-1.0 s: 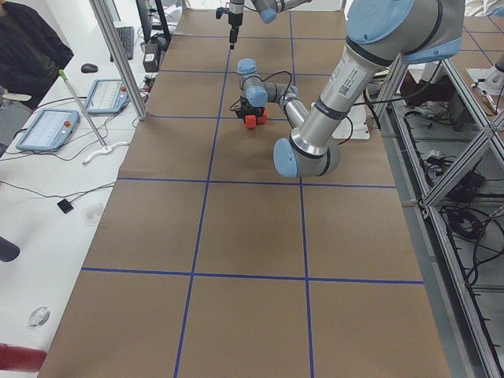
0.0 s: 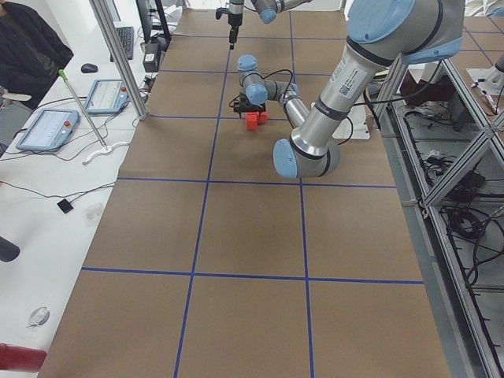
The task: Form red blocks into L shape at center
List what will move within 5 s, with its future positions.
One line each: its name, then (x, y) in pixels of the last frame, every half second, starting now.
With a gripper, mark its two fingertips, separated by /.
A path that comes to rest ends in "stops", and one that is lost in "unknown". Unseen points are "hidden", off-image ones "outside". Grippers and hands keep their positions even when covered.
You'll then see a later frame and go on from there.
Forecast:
robot's left gripper: (259, 118)/(242, 118) (272, 132)/(254, 126) (270, 166)/(258, 151) (239, 215)/(237, 193) (229, 246)/(232, 220) (228, 245)/(231, 219) (226, 242)/(229, 216) (225, 238)/(228, 212) (224, 236)/(228, 210) (226, 229)/(230, 204) (227, 227)/(231, 202)
robot's right gripper: (232, 51)/(235, 44) (232, 49)/(235, 43) (230, 38)/(232, 32) (235, 19)/(236, 13) (240, 11)/(241, 6) (240, 11)/(240, 5) (239, 11)/(240, 6) (238, 11)/(238, 6) stops

